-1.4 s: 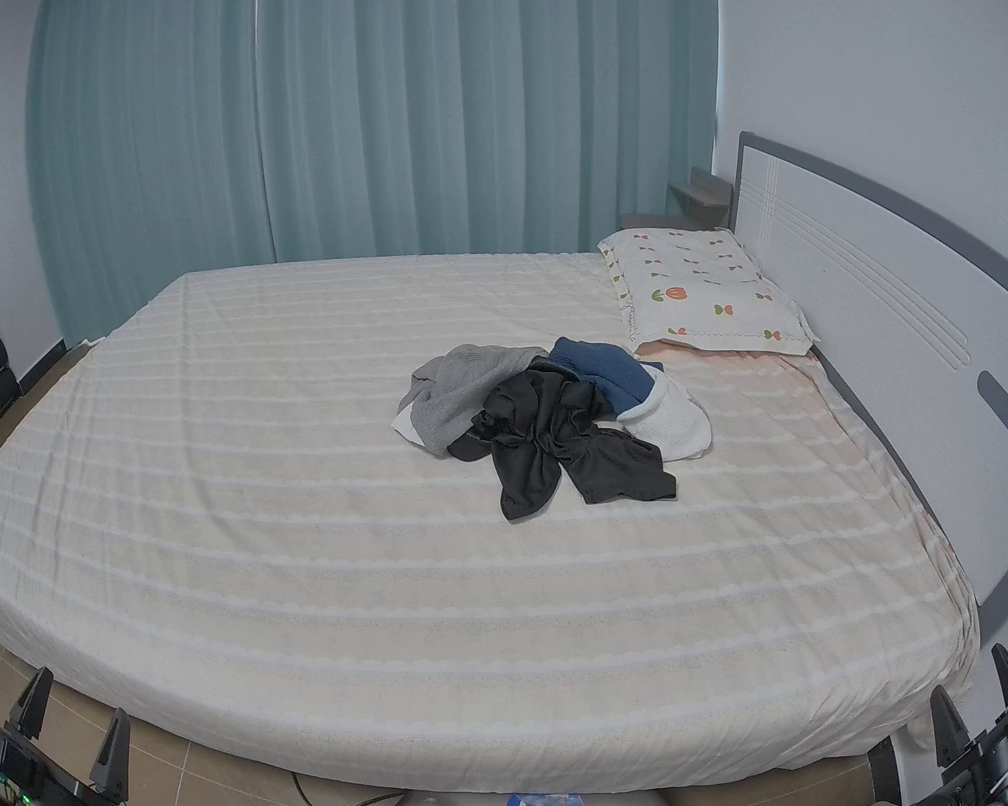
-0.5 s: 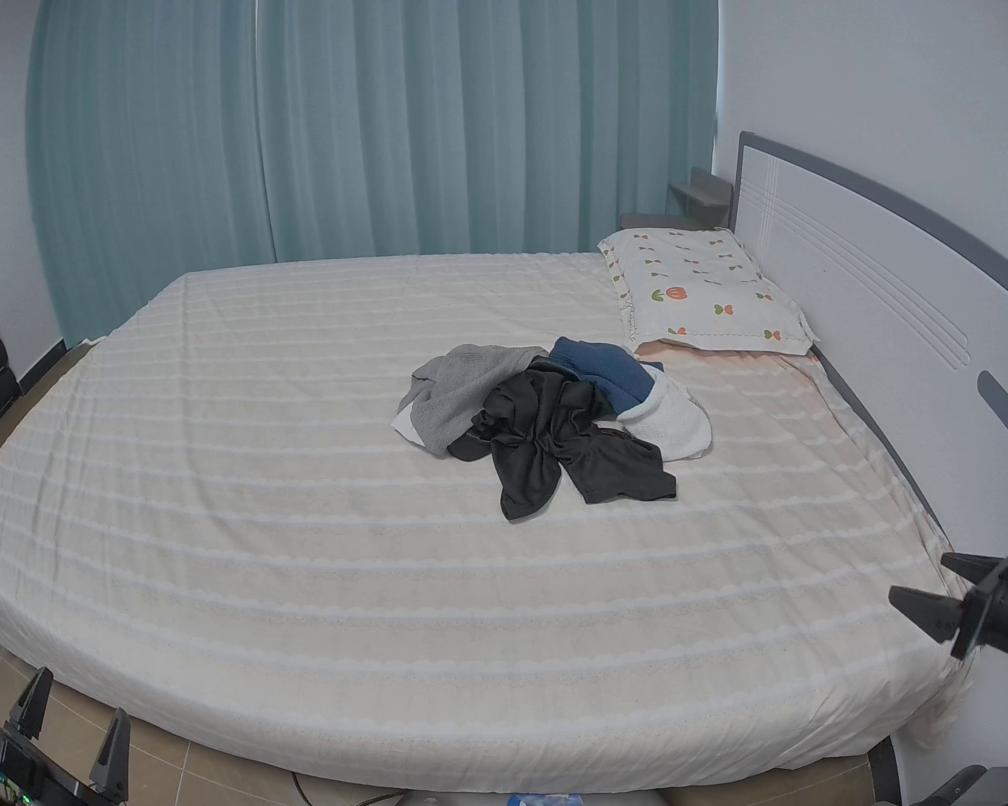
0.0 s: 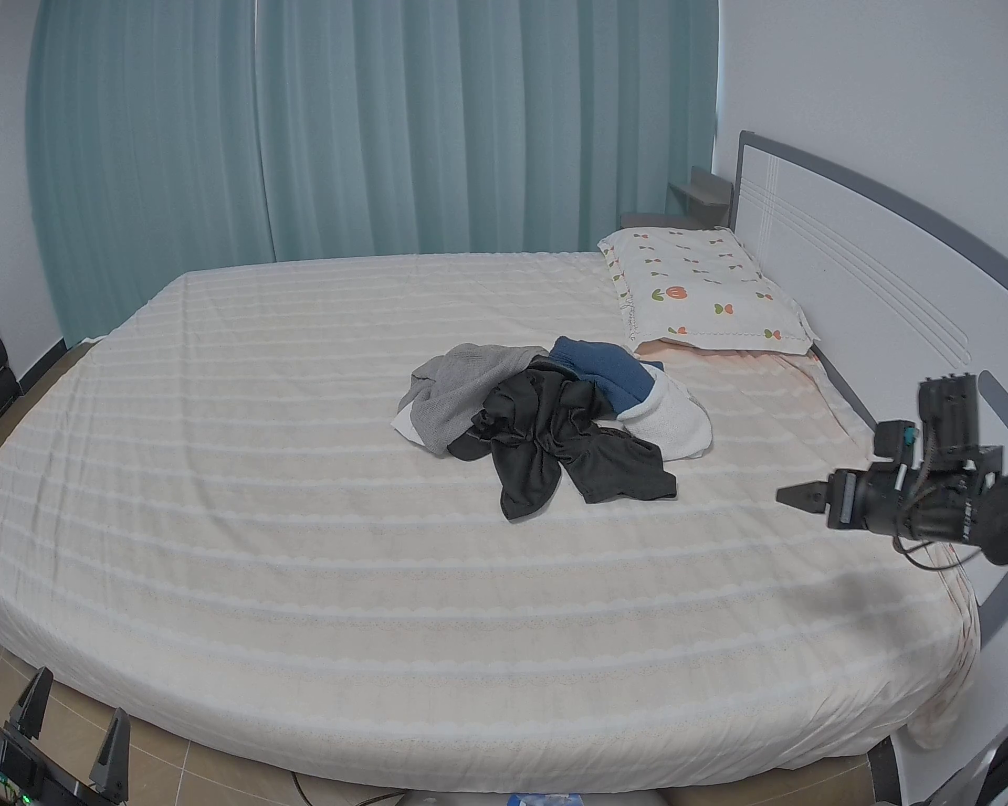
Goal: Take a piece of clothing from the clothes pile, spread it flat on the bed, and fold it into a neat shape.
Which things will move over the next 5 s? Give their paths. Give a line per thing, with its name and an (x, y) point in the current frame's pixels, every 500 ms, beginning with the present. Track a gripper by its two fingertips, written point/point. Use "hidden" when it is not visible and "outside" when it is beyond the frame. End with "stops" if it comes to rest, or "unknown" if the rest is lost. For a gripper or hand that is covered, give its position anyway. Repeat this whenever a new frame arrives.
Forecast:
black T-shirt: (564, 444) (564, 444) (564, 444) (563, 443) (561, 443) (561, 449) (584, 471) (624, 497) (627, 501) (628, 497) (632, 463)
robot's left gripper: (51, 672)/(122, 711) (51, 672)/(122, 711) (51, 672)/(122, 711) (51, 672)/(122, 711) (51, 672)/(122, 711) (51, 672)/(122, 711) (51, 672)/(122, 711) (51, 671)/(122, 712) (46, 667)/(116, 706) (38, 575)/(107, 630) (139, 525)/(213, 578)
robot's right gripper: (773, 481)/(833, 488) (660, 454)/(718, 472) (615, 468)/(670, 489) (635, 482)/(645, 486) (637, 485)/(641, 486) (645, 495)/(650, 497) (676, 471)/(679, 473) (708, 403)/(710, 405) (711, 397)/(714, 400) (708, 398)/(710, 400) (696, 266)/(698, 270)

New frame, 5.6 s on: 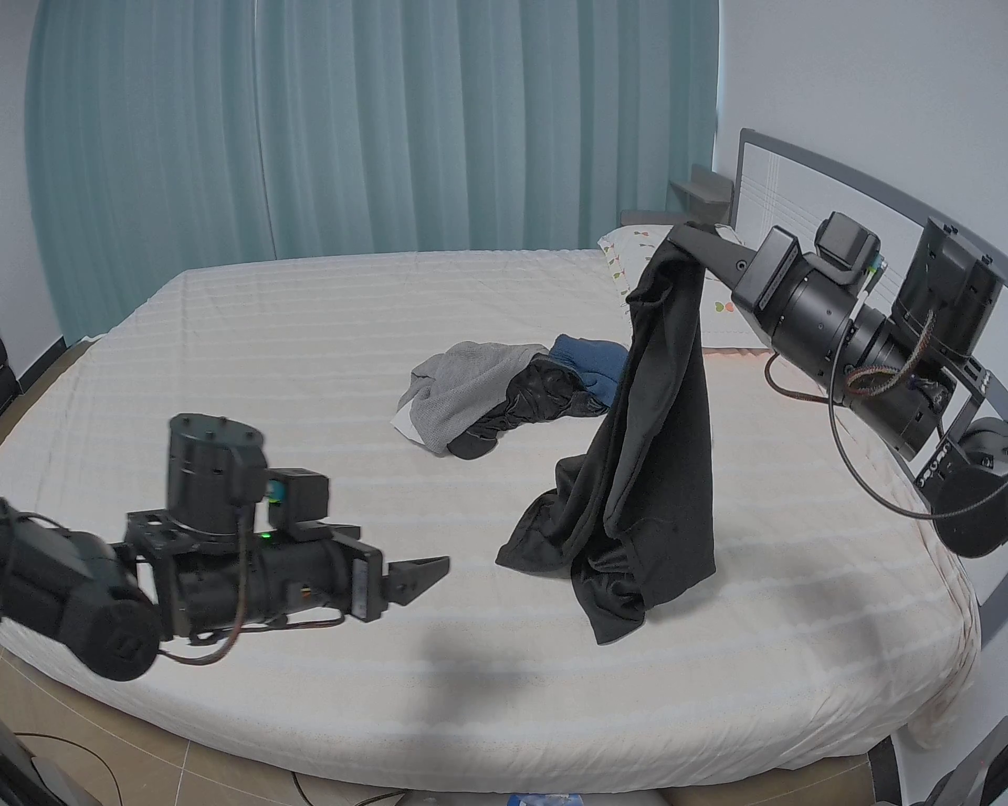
black T-shirt: (635, 471) (623, 444) (624, 433) (629, 443) (626, 461) (609, 488) (594, 538) (576, 542) (572, 534) (558, 527) (580, 526)
robot's left gripper: (370, 532)/(456, 560) (456, 560)/(536, 584) (474, 555)/(550, 570) (520, 546)/(536, 546) (509, 450)/(514, 448) (472, 342)/(476, 339) (460, 475)/(464, 471) (432, 518)/(435, 515) (424, 514)/(428, 511) (405, 488)/(408, 485) (399, 479)/(402, 475)
robot's right gripper: (680, 228)/(683, 232) (645, 176)/(648, 180) (651, 152)/(654, 157) (663, 164)/(666, 169) (650, 269)/(653, 272) (690, 237)/(693, 240) (701, 425)/(704, 427) (696, 463)/(699, 465) (689, 469)/(692, 472) (689, 468)/(692, 470) (698, 446)/(701, 449)

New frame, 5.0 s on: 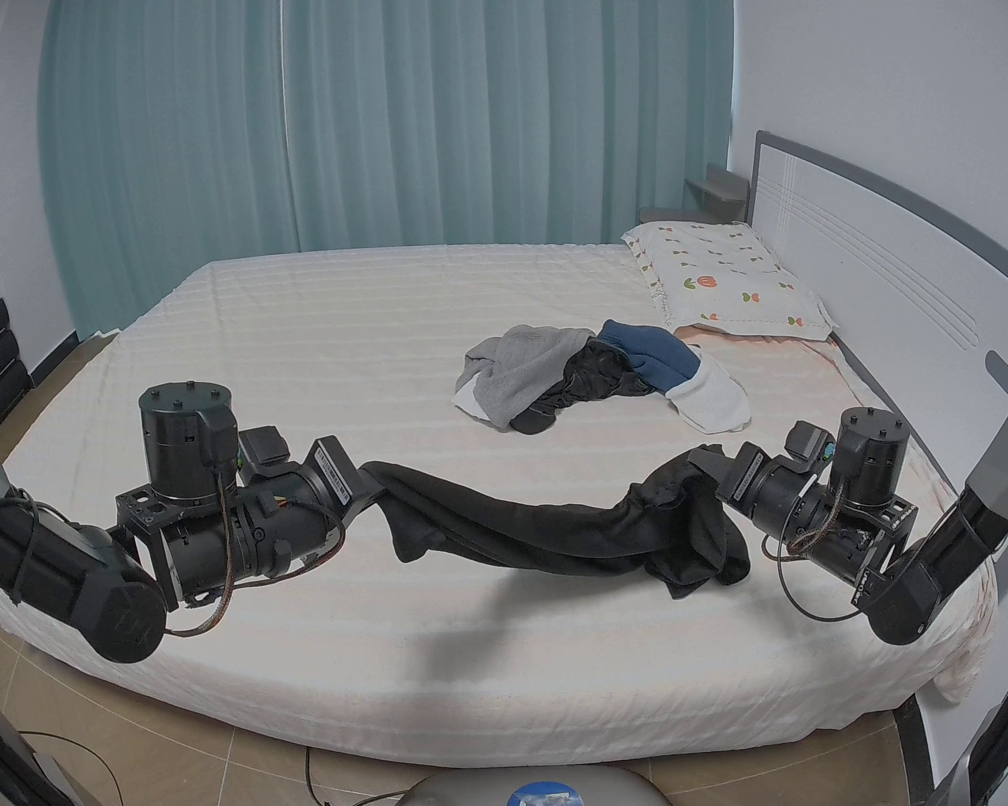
black T-shirt: (580, 526) (587, 531) (592, 539) (595, 543) (594, 545) (595, 549) (595, 524) (580, 474) (572, 431) (567, 458) (561, 540)
robot's left gripper: (399, 479)/(402, 475) (394, 472)/(397, 468) (395, 473)/(398, 469) (394, 472)/(397, 468) (393, 473)/(396, 469) (399, 478)/(402, 474) (384, 463)/(388, 460) (341, 398)/(345, 394) (309, 237)/(313, 231) (381, 291)/(385, 287) (415, 388)/(418, 385)
robot's right gripper: (698, 446)/(701, 449) (699, 432)/(702, 434) (699, 430)/(702, 432) (695, 430)/(698, 432) (695, 430)/(698, 432) (693, 431)/(696, 433) (706, 391)/(709, 394) (816, 271)/(818, 275) (858, 84)/(861, 90) (748, 177)/(751, 181) (695, 302)/(699, 304)

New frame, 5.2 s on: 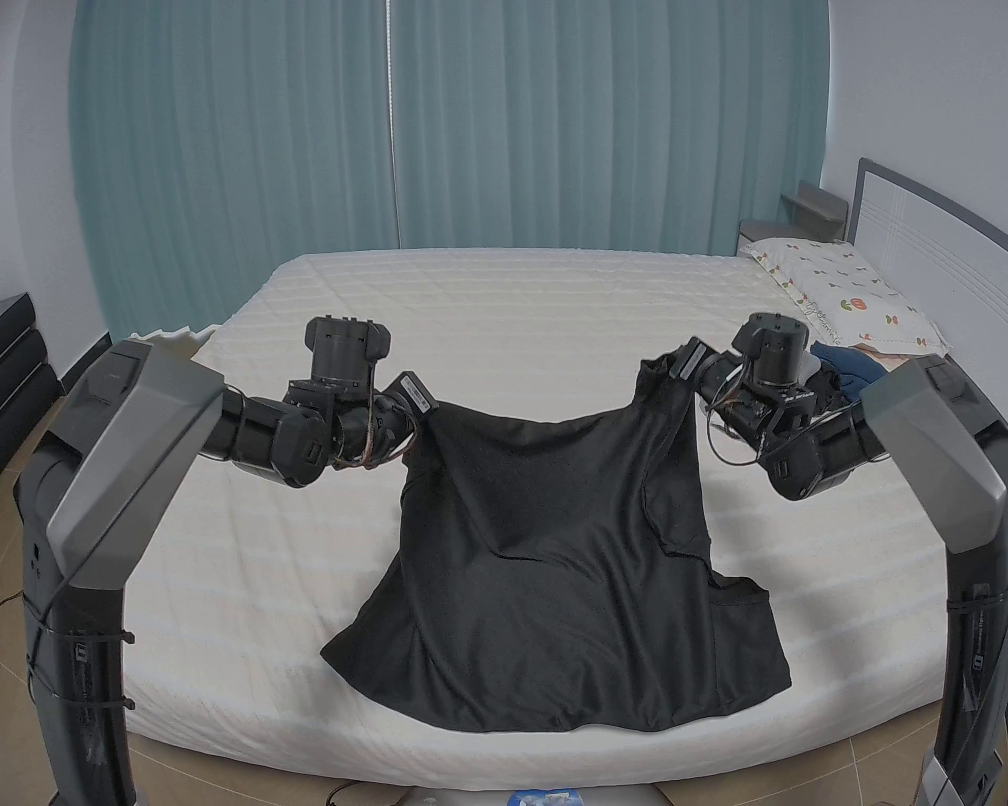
black T-shirt: (561, 576) (556, 595) (554, 595) (554, 597) (554, 597) (554, 597) (558, 596) (564, 591) stops
robot's left gripper: (421, 423)/(424, 420) (375, 478)/(422, 436) (323, 479)/(368, 437) (302, 508)/(345, 463) (302, 568)/(344, 517) (312, 598)/(355, 546) (312, 601)/(355, 549) (315, 605)/(358, 553) stops
robot's right gripper: (685, 354)/(688, 356) (657, 418)/(705, 445) (695, 426)/(739, 455) (673, 466)/(721, 493) (653, 508)/(713, 511) (662, 545)/(717, 527) (711, 507)/(715, 506) (728, 476)/(732, 477) (702, 466)/(747, 489) (717, 483)/(726, 485) (733, 466)/(736, 467)

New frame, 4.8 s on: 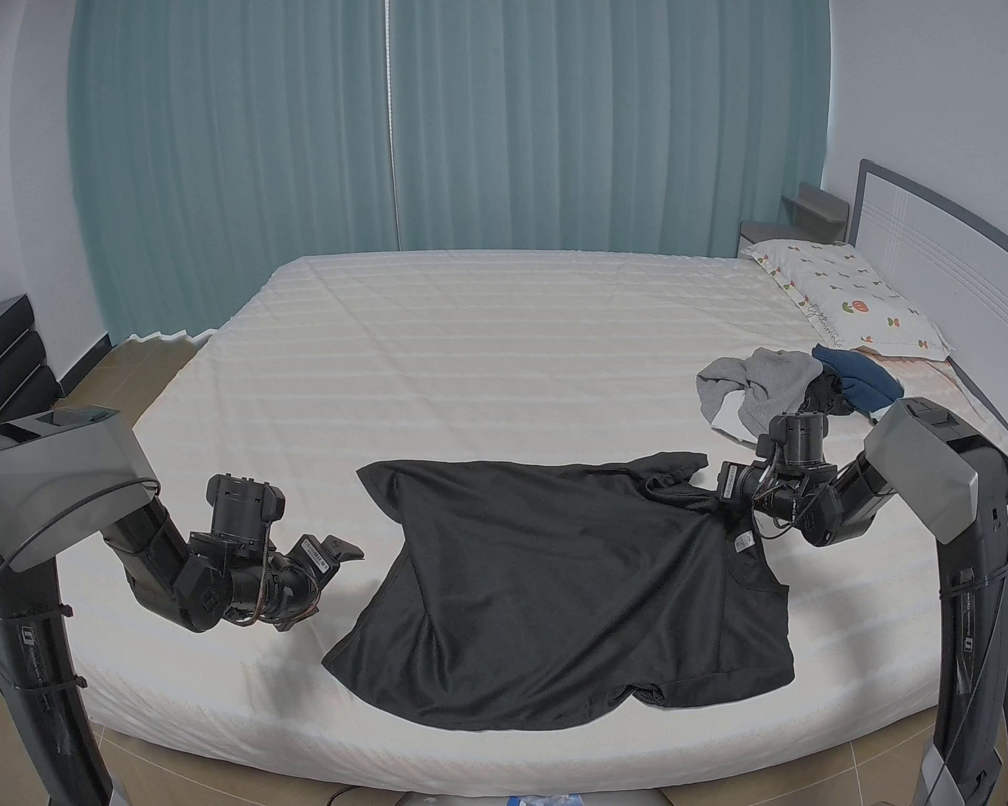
black T-shirt: (565, 589) (565, 589) (565, 589) (567, 585) (569, 581) (570, 576) (570, 568) (562, 536) (561, 527) stops
robot's left gripper: (317, 607)/(360, 556) (317, 608)/(360, 557) (317, 609)/(360, 558) (317, 609)/(360, 558) (317, 609)/(361, 558) (318, 608)/(361, 556) (316, 606)/(360, 554) (332, 616)/(384, 569) (349, 609)/(397, 568) (359, 606)/(362, 604) (314, 596)/(317, 593)
robot's right gripper: (727, 469)/(730, 470) (714, 456)/(754, 471) (699, 486)/(744, 493) (733, 470)/(737, 471) (761, 448)/(764, 450) (748, 447)/(787, 476) (754, 506)/(794, 536) (768, 524)/(803, 561) (756, 527)/(791, 565) (748, 546)/(785, 582) (740, 544)/(777, 580)

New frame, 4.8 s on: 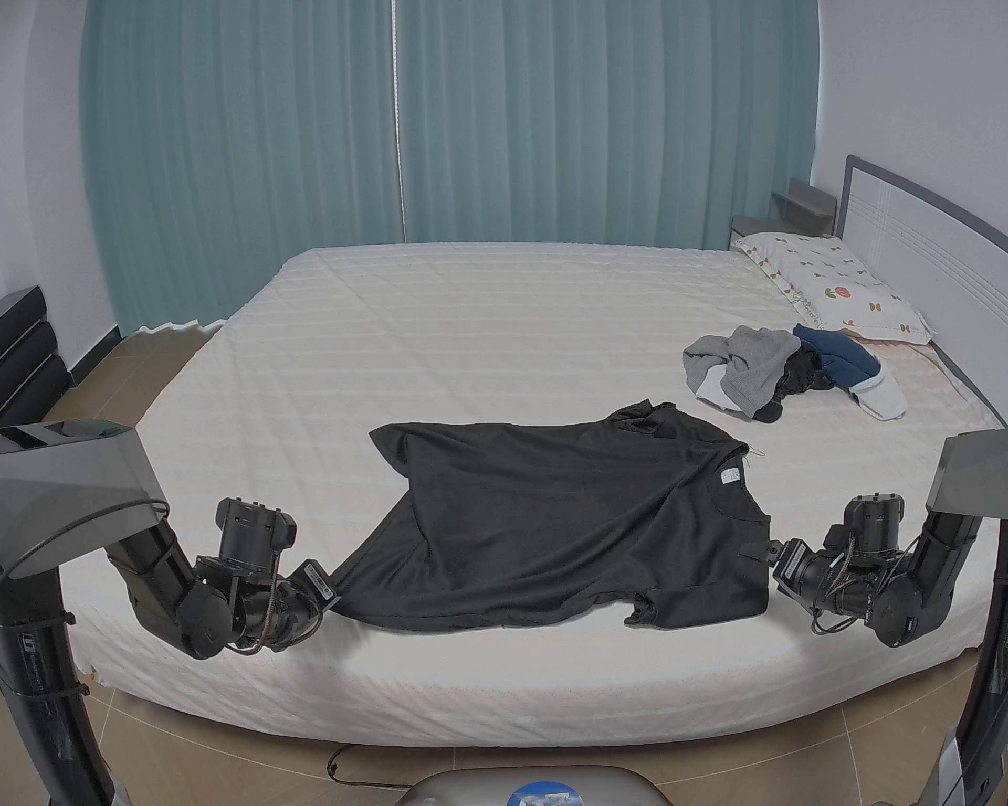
black T-shirt: (561, 523) (558, 520) (555, 516) (550, 507) (548, 501) (548, 501) (548, 501) (549, 502) (553, 507) (560, 525) (562, 545)
robot's left gripper: (327, 604)/(330, 602) (309, 590)/(311, 587) (311, 576)/(313, 574) (304, 571)/(306, 568) (302, 567)/(305, 564) (303, 569)/(305, 566) (303, 570)/(305, 567) (303, 570)/(305, 567) (303, 576)/(305, 574) (300, 605)/(303, 603) (305, 648)/(309, 647)
robot's right gripper: (744, 544)/(781, 580) (741, 548)/(764, 569) (750, 510)/(752, 512) (730, 465)/(732, 467) (721, 449)/(723, 451) (708, 448)/(744, 480) (713, 501)/(750, 526) (680, 523)/(697, 532) (728, 541)/(730, 543) (780, 597)/(782, 599) (797, 645)/(800, 646)

